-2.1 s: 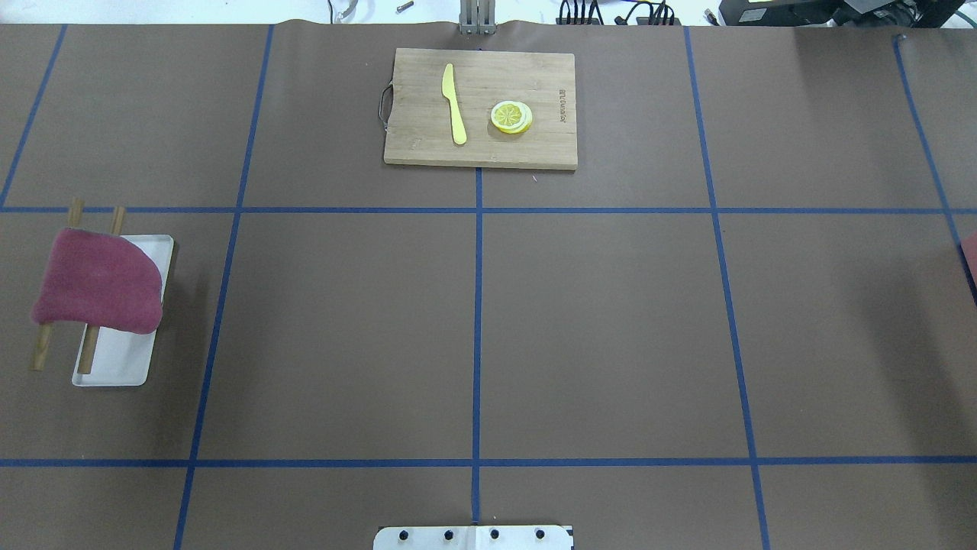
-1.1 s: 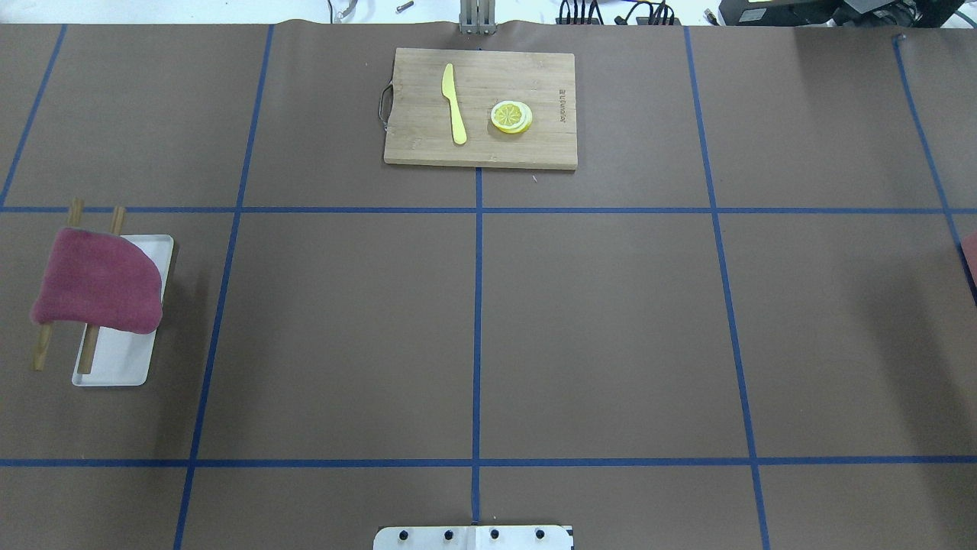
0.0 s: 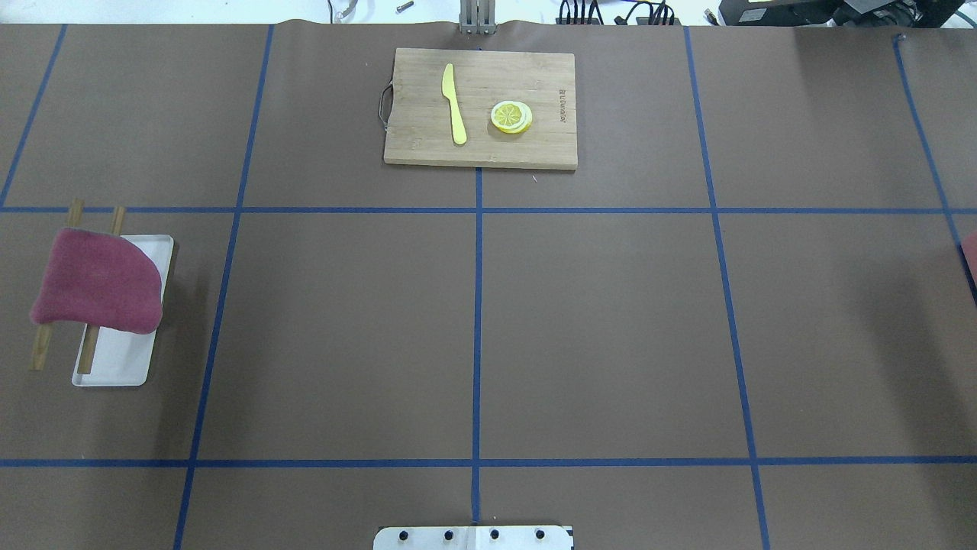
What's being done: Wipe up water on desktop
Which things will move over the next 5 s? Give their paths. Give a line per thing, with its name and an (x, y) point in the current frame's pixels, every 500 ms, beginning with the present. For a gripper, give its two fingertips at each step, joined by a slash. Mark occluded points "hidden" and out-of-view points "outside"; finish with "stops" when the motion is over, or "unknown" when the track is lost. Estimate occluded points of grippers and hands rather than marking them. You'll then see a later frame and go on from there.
robot's left gripper: outside outside outside/(48, 265) (7, 279)/(54, 275) (18, 281)/(57, 278) (25, 280)/(61, 277) (34, 283)/(63, 282) (46, 284)/(55, 283) (52, 278)/(60, 278) stops

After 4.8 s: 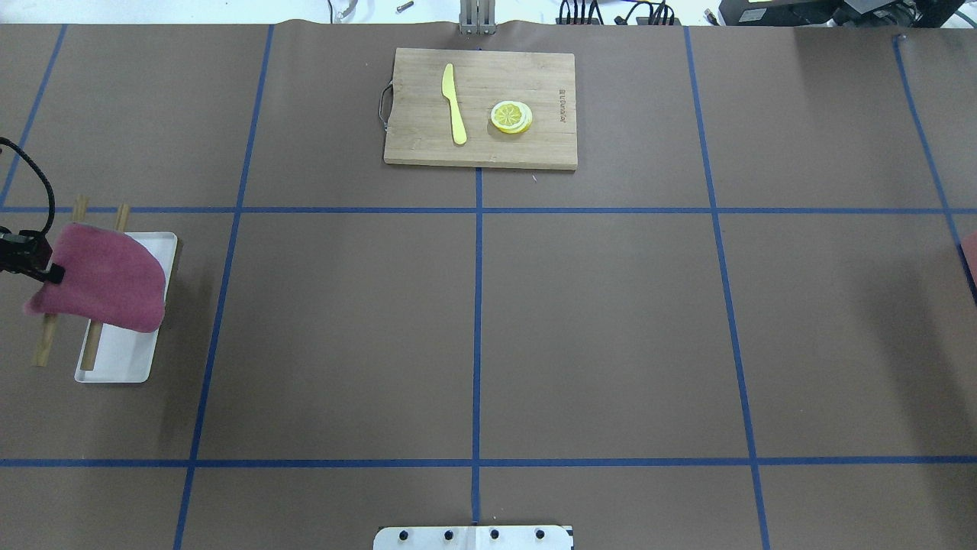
pink cloth: (101, 280) (103, 268) (130, 235) (227, 190) (346, 177) (455, 163) (516, 169) (545, 191) (556, 201) (562, 203) (558, 210)
robot's left gripper: (55, 274)/(59, 274) (59, 270)/(61, 270) (105, 212)/(106, 212) (216, 167)/(218, 166) (338, 152)/(340, 151) (441, 117)/(443, 116) (506, 119)/(507, 117) (540, 151)/(542, 149) (551, 163)/(553, 161) stops
robot's right gripper: outside outside outside outside outside (954, 218)/outside (776, 209)/(811, 177) (645, 209)/(681, 166) (570, 247)/(611, 197) (544, 265)/(585, 216) (548, 249)/(567, 228)

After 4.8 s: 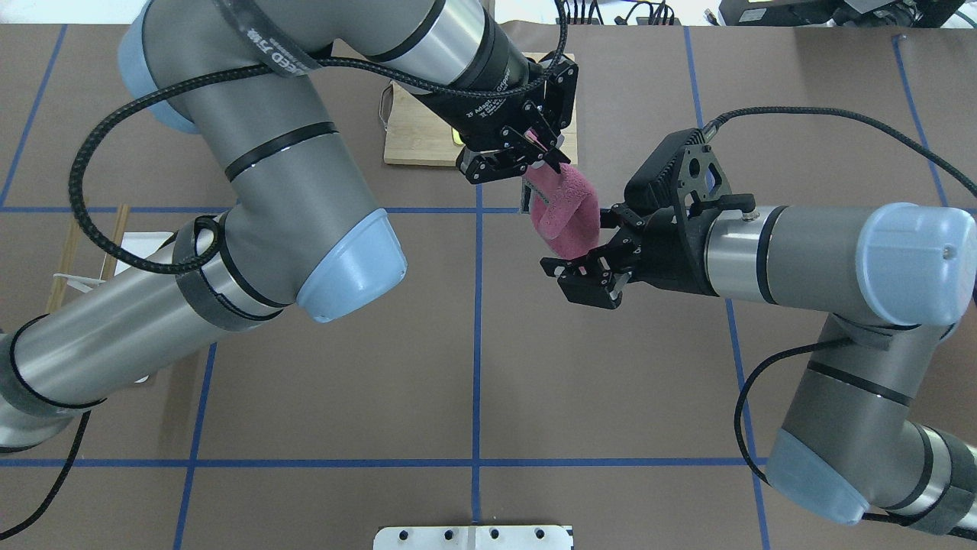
pink cloth: (560, 203) (557, 220) (569, 243) (588, 266) (609, 290) (629, 314) (636, 315) (641, 316) (615, 331) (551, 363) (618, 355)
robot's left gripper: (557, 162)/(559, 160) (556, 164)/(558, 163) (512, 171)/(550, 134) (376, 105)/(426, 59) (272, 67)/(327, 12) (242, 59)/(297, 0) (237, 60)/(292, 1) (176, 67)/(233, 20) (16, 57)/(80, 46) outside outside
robot's right gripper: (544, 260)/(579, 219) (557, 239)/(559, 238) (583, 246)/(584, 245) (589, 254)/(591, 253) (561, 304)/(562, 303) (657, 320)/(658, 319) (775, 316)/(776, 314) (697, 314)/(698, 313) (570, 357)/(571, 356) (553, 376)/(554, 375) (660, 354)/(661, 353)

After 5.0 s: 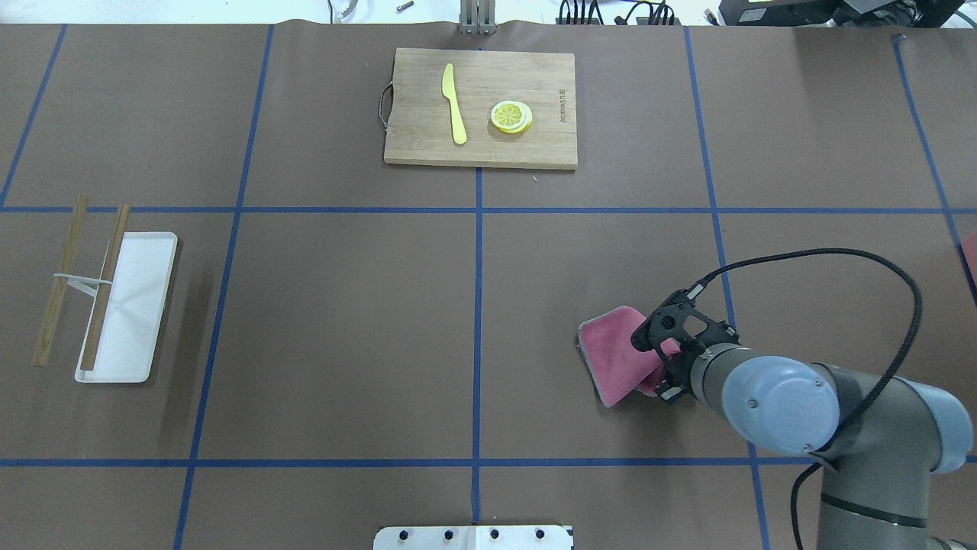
pink cloth: (624, 354) (710, 335) (812, 288) (956, 270) hidden hidden hidden hidden hidden hidden hidden
robot's right gripper: (670, 352)/(671, 351) (754, 332)/(755, 331) (845, 284)/(847, 283) outside outside outside outside outside outside outside outside

